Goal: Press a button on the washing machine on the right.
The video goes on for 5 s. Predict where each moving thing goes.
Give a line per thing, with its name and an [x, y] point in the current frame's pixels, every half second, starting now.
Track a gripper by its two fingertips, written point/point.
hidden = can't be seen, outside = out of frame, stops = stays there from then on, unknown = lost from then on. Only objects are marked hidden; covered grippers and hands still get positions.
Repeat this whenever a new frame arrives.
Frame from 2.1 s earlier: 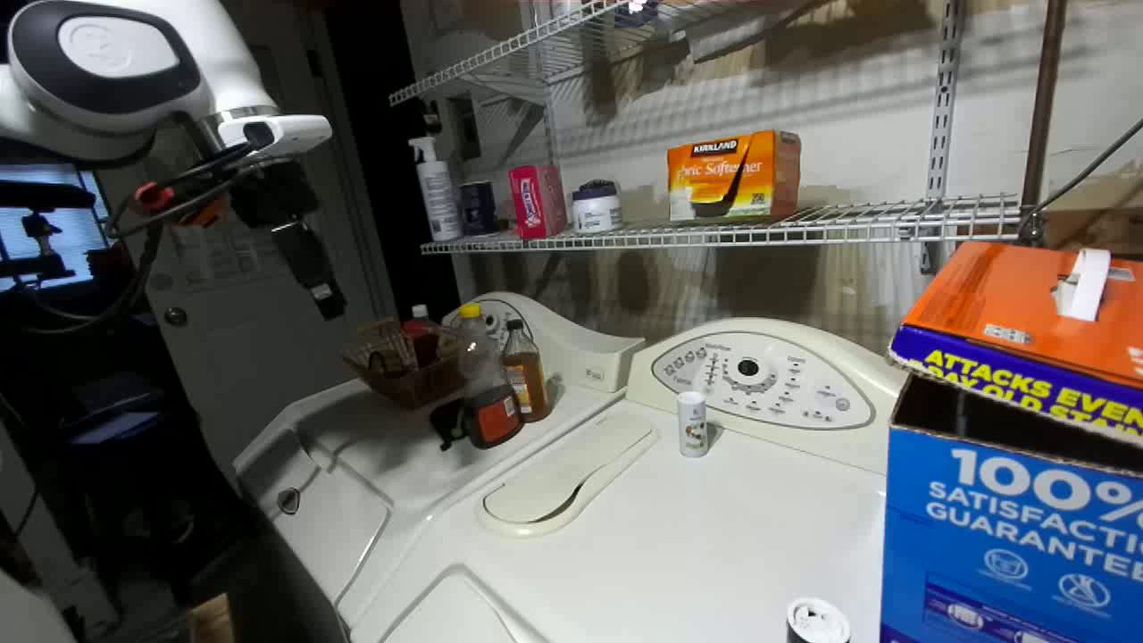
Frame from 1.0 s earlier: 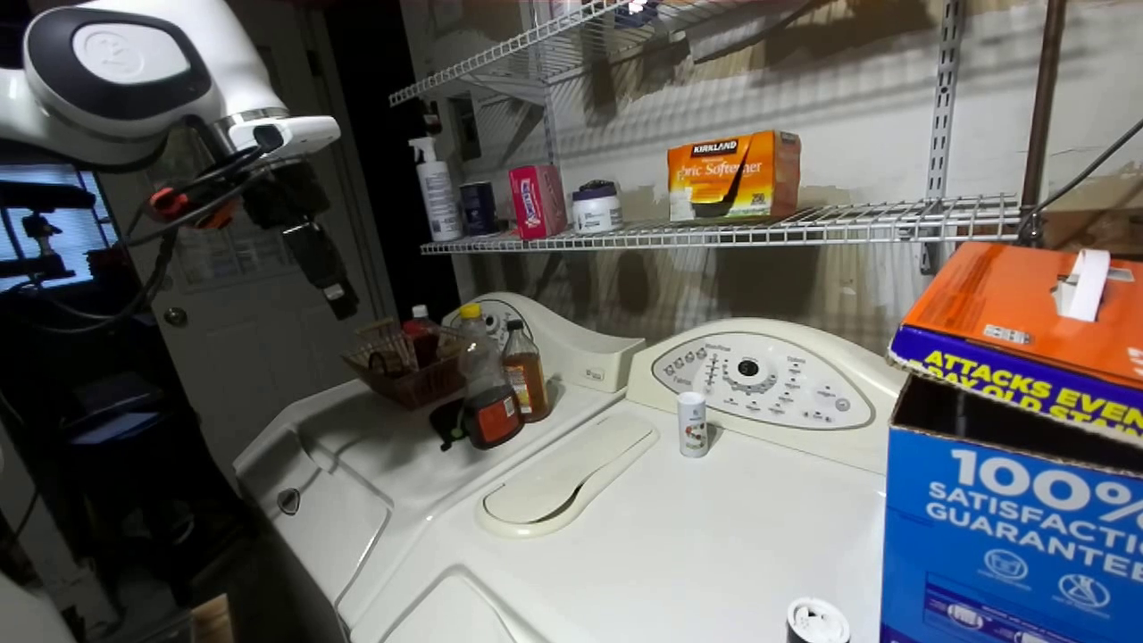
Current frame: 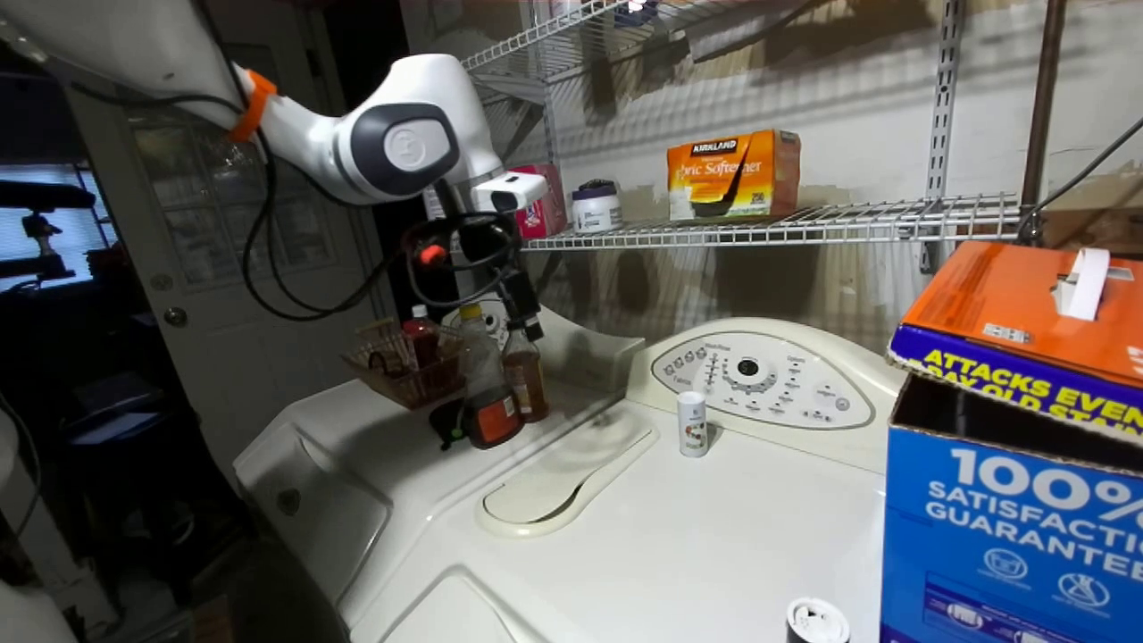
gripper: [537, 337]/[519, 318] [593, 331]/[569, 314] [594, 329]/[570, 312] [625, 349]/[604, 335] [637, 365]/[630, 361] [658, 359]/[658, 359] [666, 363]/[665, 363] [670, 366]/[670, 366] stops

